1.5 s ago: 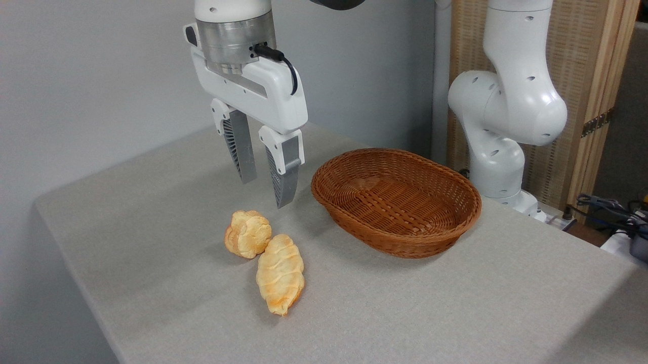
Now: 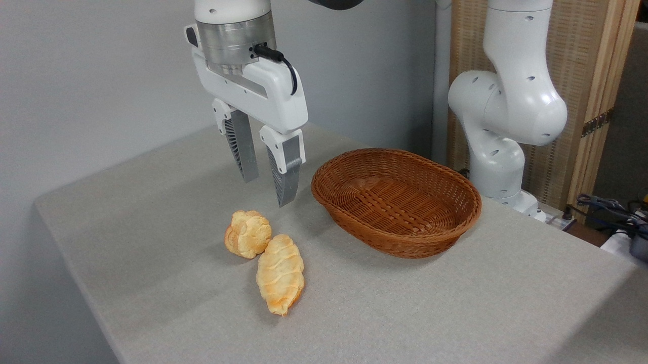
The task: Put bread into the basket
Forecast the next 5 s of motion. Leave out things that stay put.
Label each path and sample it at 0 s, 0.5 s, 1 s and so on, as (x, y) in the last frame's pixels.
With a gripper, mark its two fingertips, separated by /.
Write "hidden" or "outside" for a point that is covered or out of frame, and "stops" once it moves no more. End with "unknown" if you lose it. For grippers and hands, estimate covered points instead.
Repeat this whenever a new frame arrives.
round golden bread roll: (248, 234) (248, 234) (248, 234) (248, 234) (247, 234) (245, 234) (247, 216) (280, 184) (328, 172) (348, 177) (355, 181)
robot gripper: (251, 180)/(286, 203) (235, 197)/(262, 222) (233, 210)/(258, 235) (233, 219)/(255, 242) (235, 223)/(252, 241) (237, 228)/(249, 240) (239, 211)/(250, 221) (271, 180)/(282, 189) (320, 171)/(330, 178) (335, 172)/(348, 181) (338, 173)/(353, 184)

